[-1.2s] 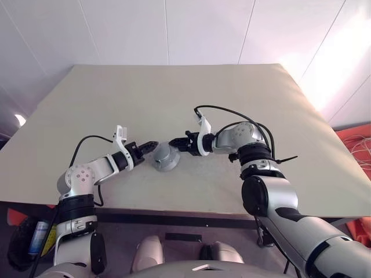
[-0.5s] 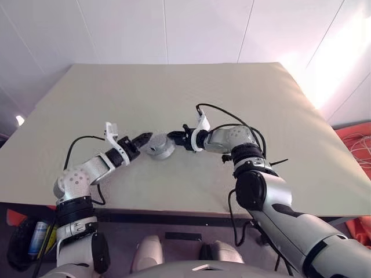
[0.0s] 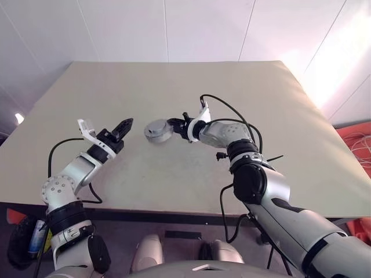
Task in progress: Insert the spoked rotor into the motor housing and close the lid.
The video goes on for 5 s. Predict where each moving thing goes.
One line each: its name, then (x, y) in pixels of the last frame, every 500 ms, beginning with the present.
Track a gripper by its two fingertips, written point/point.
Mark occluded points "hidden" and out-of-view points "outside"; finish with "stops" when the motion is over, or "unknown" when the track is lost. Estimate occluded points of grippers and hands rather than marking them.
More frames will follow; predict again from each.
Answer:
round gray motor housing with lid: (158, 131) (153, 109) (156, 109) (148, 118) (148, 117) (147, 116) (147, 118) (96, 122) (97, 137) (92, 138) (83, 140)
left gripper: (133, 118)/(131, 123) (136, 122)/(135, 129) (135, 116)/(137, 128) (136, 108)/(146, 129) (141, 109)/(146, 125) (145, 109)/(146, 122) (146, 111)/(146, 124) (96, 116)/(99, 127) (95, 129)/(97, 140) (76, 125)/(80, 140) (41, 131)/(48, 146)
right gripper: (167, 120)/(169, 127) (163, 99)/(165, 107) (165, 99)/(167, 107) (157, 105)/(159, 114) (156, 104)/(159, 113) (155, 103)/(158, 112) (154, 92)/(163, 106) (175, 89)/(184, 103) (175, 90)/(184, 104) (174, 94)/(183, 108) (171, 103)/(181, 115)

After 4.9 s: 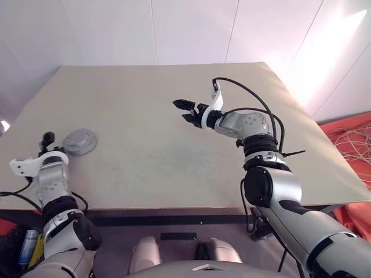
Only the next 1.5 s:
round gray motor housing with lid: (79, 142) (93, 135) hidden (91, 138)
left gripper: (50, 133)/(57, 148) (37, 122)/(48, 136) (137, 112)/(153, 117) (158, 129)/(173, 140)
right gripper: (172, 102)/(181, 115) (176, 103)/(181, 115) (208, 106)/(196, 119) (216, 131)/(206, 147)

